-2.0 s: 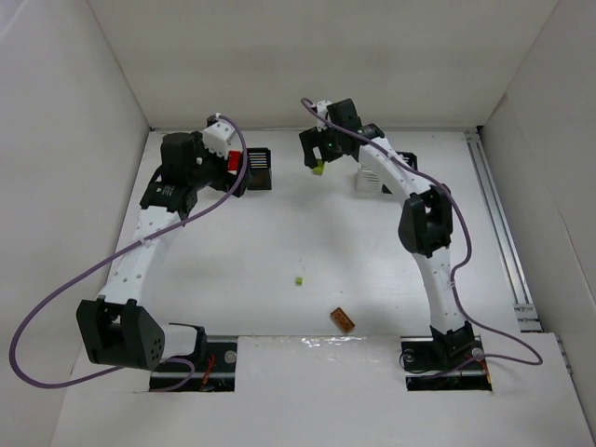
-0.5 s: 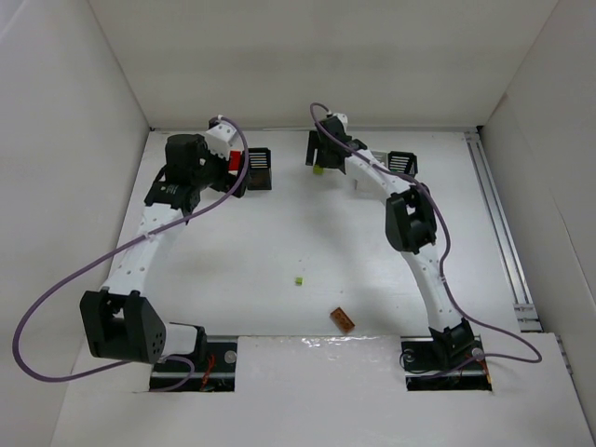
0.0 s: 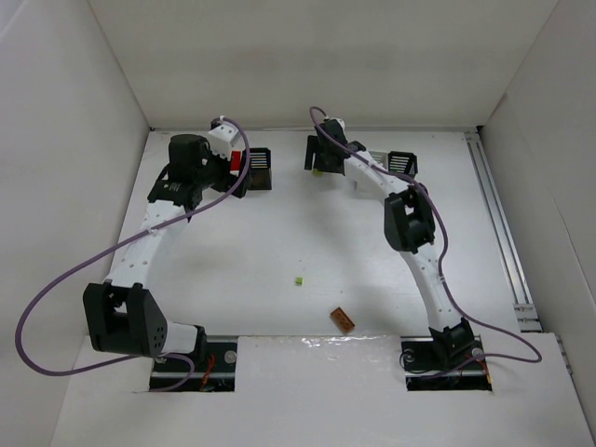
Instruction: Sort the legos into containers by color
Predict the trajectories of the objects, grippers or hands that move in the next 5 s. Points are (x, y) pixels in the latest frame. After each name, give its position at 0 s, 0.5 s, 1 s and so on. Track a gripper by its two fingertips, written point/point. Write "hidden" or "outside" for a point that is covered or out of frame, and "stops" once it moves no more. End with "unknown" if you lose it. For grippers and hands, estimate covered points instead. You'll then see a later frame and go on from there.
larger lime green lego brick: (319, 168) (319, 168) (320, 175) (322, 181) (322, 181) hidden hidden hidden hidden (361, 151) (375, 148)
robot's left gripper: (221, 165)/(251, 179) (221, 163)/(251, 177) (227, 164)/(256, 179) (292, 145)/(315, 162) (315, 175)/(340, 187) (313, 179)/(331, 184) (314, 180)/(330, 185) (318, 182)/(323, 184) (336, 120)/(342, 123) (356, 154)/(360, 157) (368, 152)/(372, 155)
robot's right gripper: (310, 166)/(331, 168) (317, 168)/(323, 169) (322, 183)/(322, 183) (334, 142)/(343, 140) (378, 132)/(391, 132) (394, 129)/(407, 130) (397, 129)/(409, 130) (395, 133)/(406, 133) (397, 133)/(408, 133) (419, 122)/(445, 128) (417, 121)/(446, 127)

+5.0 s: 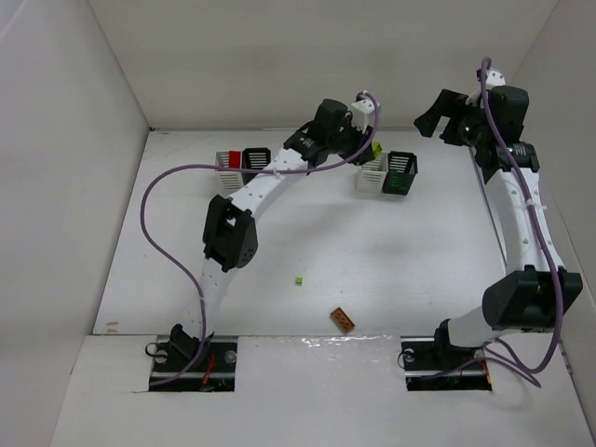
flat orange-brown lego plate: (342, 319) (342, 319) (342, 319) (342, 319) (342, 319) (342, 320) (343, 320) (346, 323) (335, 310) (305, 199) (277, 162)
robot's left gripper: (369, 153)/(373, 156) (369, 157)/(374, 160) (362, 146)/(381, 157) (278, 84)/(311, 95) (196, 132)/(236, 138) (171, 143)/(214, 147) (171, 146)/(213, 150) (165, 141)/(209, 147) (170, 138)/(212, 143) (170, 143)/(212, 146) (168, 147)/(210, 148)
robot's right gripper: (417, 120)/(446, 126) (414, 121)/(442, 127) (412, 123)/(439, 129) (386, 174)/(408, 163) (340, 298)/(341, 271) (331, 329)/(338, 305) (331, 320)/(342, 297) (333, 321)/(337, 312) (324, 306)/(329, 297) (295, 176)/(302, 170) (266, 144)/(274, 139)

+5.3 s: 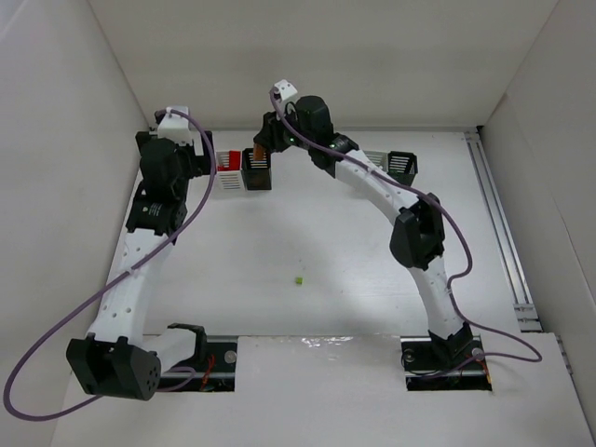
robot's left gripper: (164, 148)/(205, 148) (154, 150)/(195, 148) (157, 150)/(197, 149) (159, 151)/(200, 150) (252, 190)/(271, 206) (298, 255)/(311, 268) (292, 269)/(305, 281) (295, 277)/(306, 289) (301, 277)/(306, 283) (301, 278)/(304, 282) (318, 257)/(321, 261)
robot's right gripper: (254, 139)/(262, 134) (245, 134)/(253, 129) (247, 141)/(255, 137) (250, 153)/(263, 144) (343, 100)/(360, 93) (407, 143)/(425, 140) (410, 144)/(428, 141) (412, 147)/(428, 146) (411, 148)/(426, 146) (410, 151)/(426, 150) (410, 152)/(424, 151)

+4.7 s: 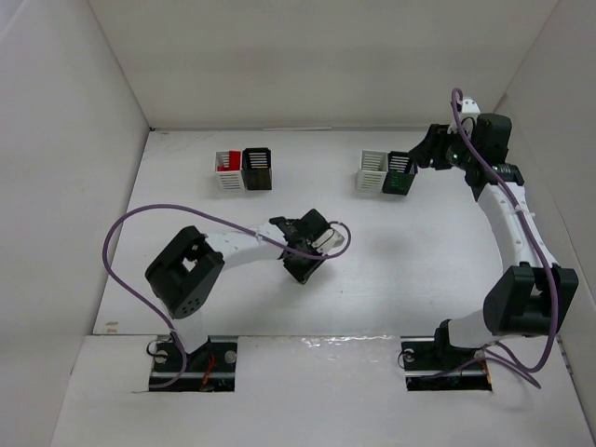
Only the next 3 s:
robot's left gripper: (302, 278)/(305, 281) (341, 215)/(345, 218) (368, 180)/(372, 182) (366, 153)/(370, 155) (370, 152)/(373, 154) (364, 144)/(382, 154) (326, 125)/(354, 138)
robot's right gripper: (410, 152)/(424, 151) (416, 148)/(431, 147) (439, 146)/(456, 148) (439, 148)/(456, 150) (434, 152)/(449, 154) (431, 153)/(447, 155) (388, 159)/(414, 155)

